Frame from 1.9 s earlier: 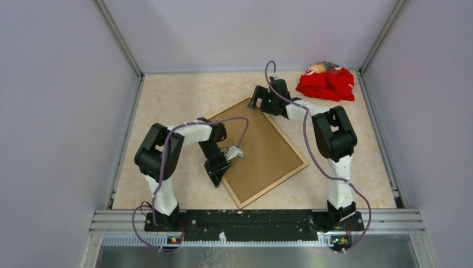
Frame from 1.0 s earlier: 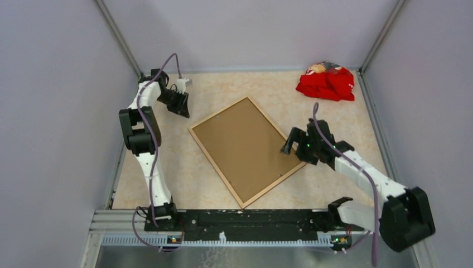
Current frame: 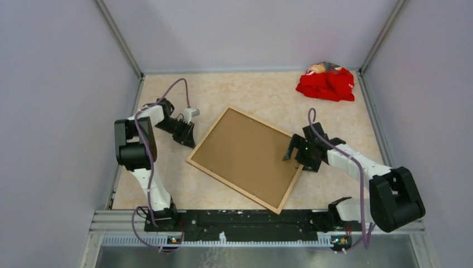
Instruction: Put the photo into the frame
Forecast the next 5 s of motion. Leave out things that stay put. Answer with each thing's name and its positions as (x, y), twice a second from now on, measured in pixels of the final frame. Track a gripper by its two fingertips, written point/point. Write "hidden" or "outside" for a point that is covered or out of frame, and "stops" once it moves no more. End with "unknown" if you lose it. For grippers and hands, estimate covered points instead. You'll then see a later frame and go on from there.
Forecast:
robot's left gripper: (194, 146)/(196, 147) (196, 154)/(198, 155) (201, 156)/(202, 157) (201, 156)/(201, 156) (201, 156)/(201, 156) (201, 156)/(201, 156) (201, 156)/(201, 156) (201, 156)/(201, 156) (197, 150)/(200, 150) (191, 144)/(197, 147) (191, 148)/(196, 156)
robot's right gripper: (283, 159)/(302, 168) (283, 136)/(302, 144) (234, 145)/(251, 145) (206, 148)/(219, 147) (199, 153)/(212, 152) (197, 152)/(209, 152) (195, 152)/(207, 151) (194, 152)/(206, 152) (211, 147)/(226, 140) (240, 201)/(248, 184) (244, 196)/(247, 187)

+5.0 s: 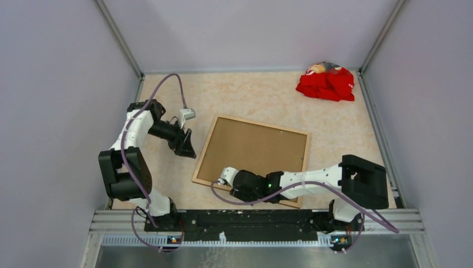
wooden picture frame: (254, 159) (251, 156) (245, 150) (243, 149) (243, 140) (241, 132) (240, 129) (240, 123) (245, 123) (241, 138) (242, 145)
robot's left gripper: (191, 148)/(196, 156) (190, 147)/(195, 164) (191, 149)/(192, 172) (193, 145)/(192, 155) (194, 135)/(194, 139) (194, 134)/(194, 138) (193, 125)/(194, 136) (185, 91)/(195, 115) (182, 97)/(197, 111) (178, 125)/(194, 133) (179, 131)/(196, 137)
robot's right gripper: (244, 195)/(247, 187) (242, 189)/(243, 188) (226, 169)/(226, 168) (224, 165)/(224, 165) (221, 157)/(228, 142) (242, 160)/(248, 143) (242, 147)/(244, 142) (229, 109)/(232, 106) (264, 107)/(267, 107) (272, 142)/(276, 142) (273, 138)/(291, 141)

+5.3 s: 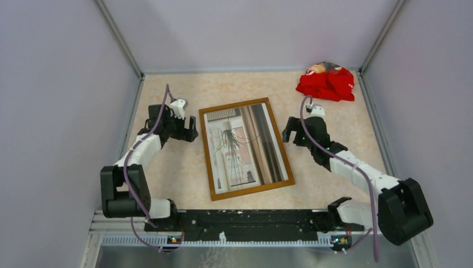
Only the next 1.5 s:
robot's right gripper: (284, 132)/(304, 134) (328, 132)/(349, 141) (328, 130)/(349, 138) (324, 127)/(345, 133)

